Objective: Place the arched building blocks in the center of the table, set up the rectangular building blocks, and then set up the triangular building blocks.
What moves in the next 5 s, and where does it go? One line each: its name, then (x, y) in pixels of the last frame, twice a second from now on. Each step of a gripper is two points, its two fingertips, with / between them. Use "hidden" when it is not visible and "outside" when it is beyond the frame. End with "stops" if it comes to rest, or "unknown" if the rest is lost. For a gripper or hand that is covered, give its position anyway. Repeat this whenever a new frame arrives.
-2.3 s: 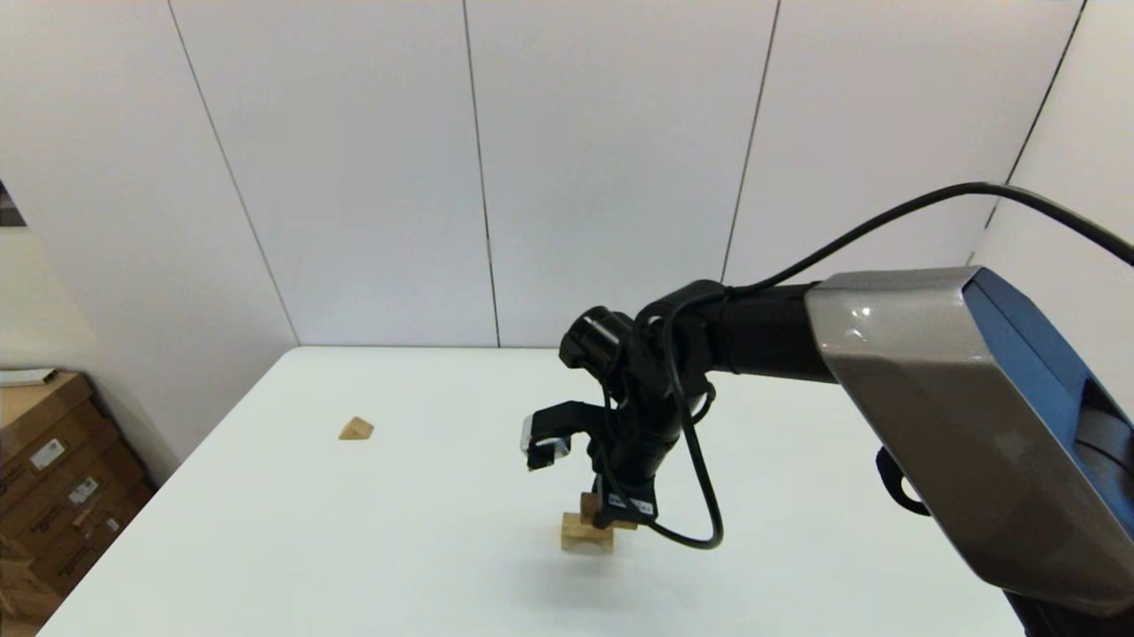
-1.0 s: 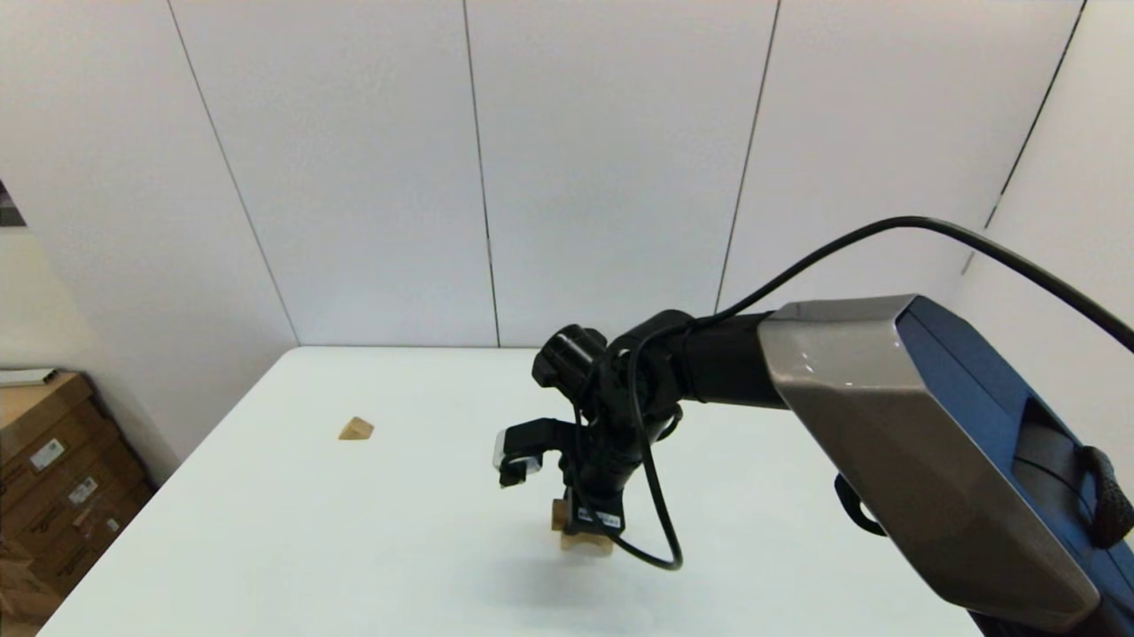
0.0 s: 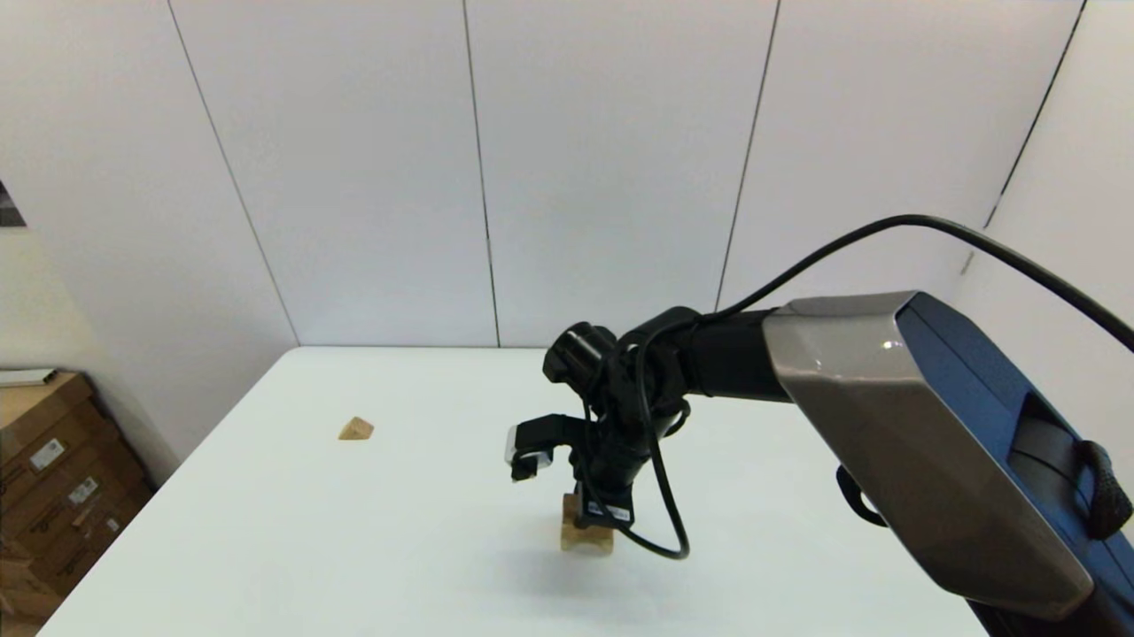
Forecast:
robot's right gripper: (583, 520)/(583, 503) (583, 525)/(583, 508) (581, 529)/(581, 512) (580, 529)/(580, 511) (580, 529)/(580, 511) (581, 530)/(580, 512) (580, 530)/(580, 512) (580, 529)/(580, 512) (581, 531)/(580, 512) (580, 549)/(580, 494) (598, 490)/(606, 422)

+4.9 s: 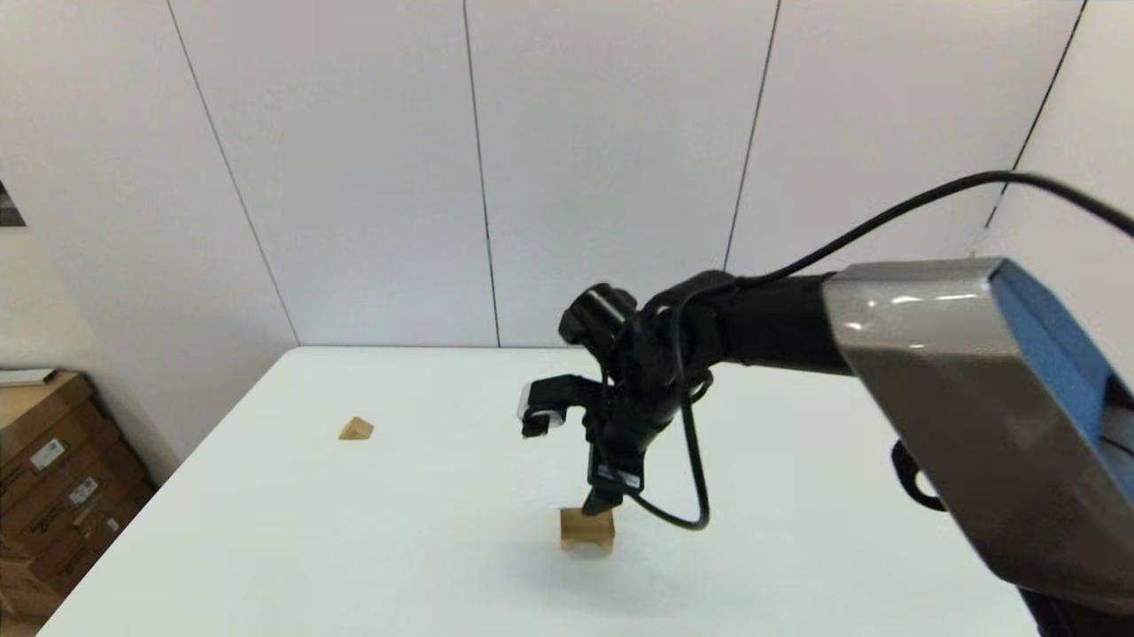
robot's right gripper: (592, 507)/(598, 439) (733, 392)/(758, 319) (993, 427)/(1048, 346) (1070, 513)/outside outside outside outside stops

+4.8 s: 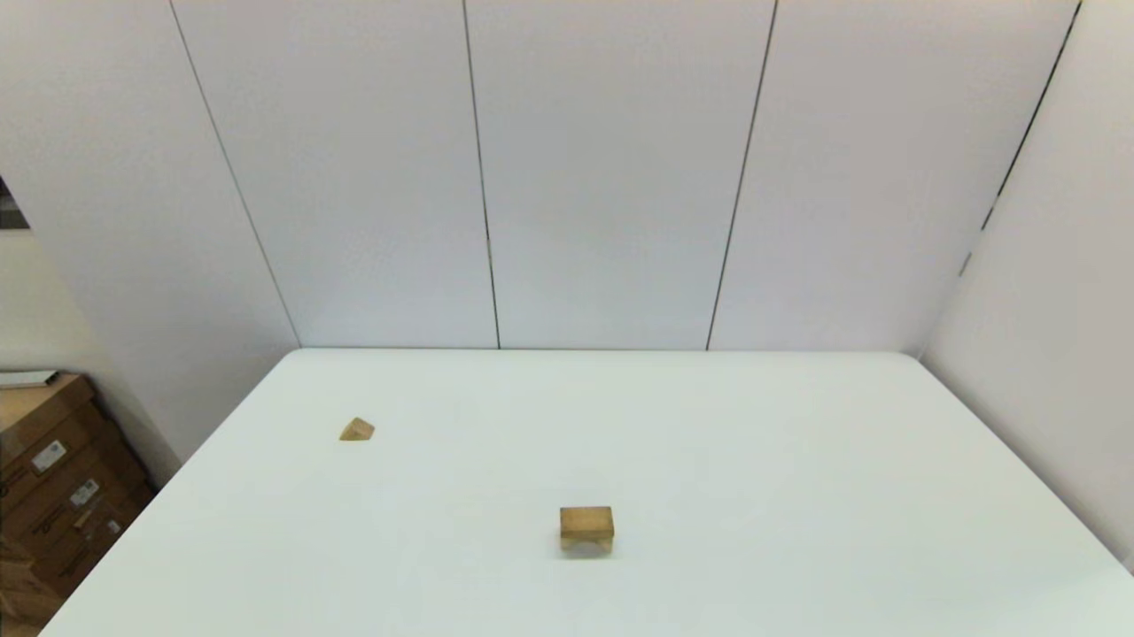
robot's left gripper: outside outside outside/(10, 534) (76, 303)/(185, 332) (203, 284)/(255, 333) (249, 312)/(259, 372) (272, 341)/(259, 403) (295, 374)/(267, 436) (317, 398)/(296, 457) (333, 399)/(319, 456) (340, 401)/(325, 458)

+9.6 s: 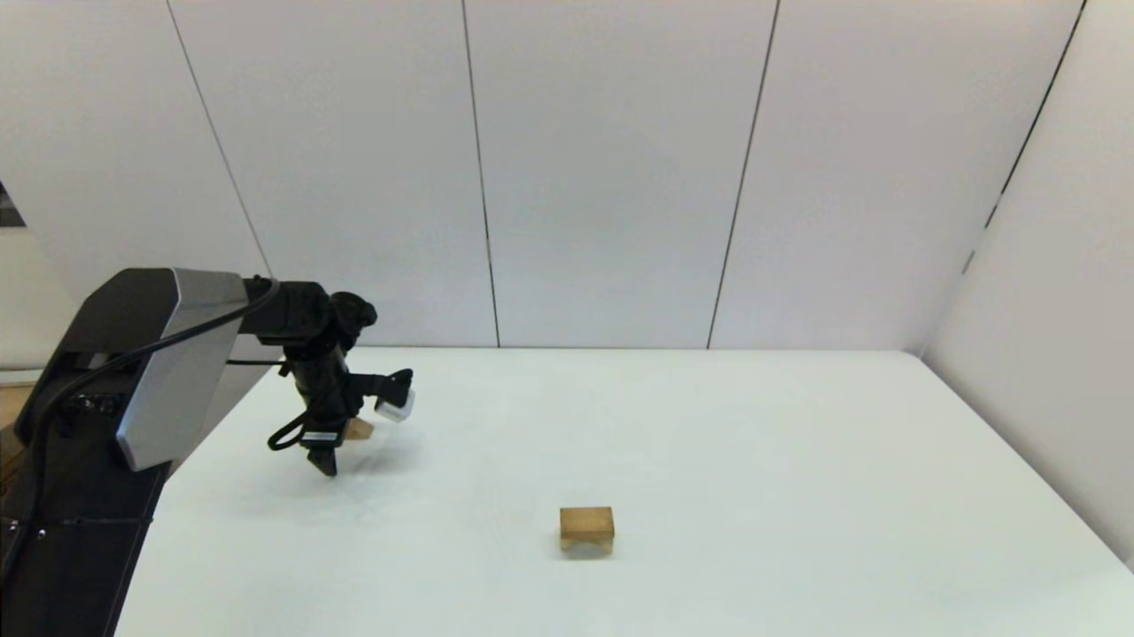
triangular wooden block: (356, 428) (356, 428) (356, 428) (352, 437) (349, 442) (390, 407) (430, 371) (486, 415) (543, 472) hidden hidden
robot's left gripper: (353, 416)/(335, 472) (354, 417)/(335, 474) (354, 418)/(335, 474) (350, 431)/(342, 458) (348, 438)/(345, 449) (381, 406)/(378, 418) (421, 363)/(416, 377) (482, 397)/(474, 414) (536, 460)/(531, 480) (543, 504)/(544, 524) (552, 518)/(554, 537)

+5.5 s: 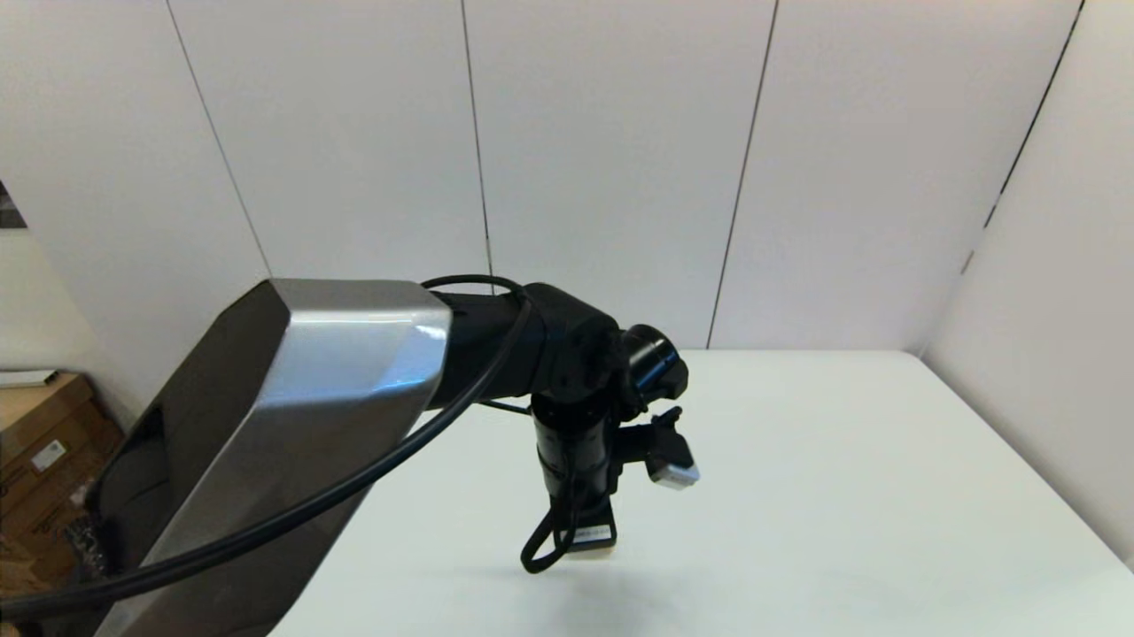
robot's left gripper: (574, 511)/(577, 529) (583, 507)/(585, 525) (571, 490)/(571, 507) (559, 486)/(559, 503) (562, 493)/(561, 510) (570, 501)/(569, 519) (575, 504)/(573, 522) stops

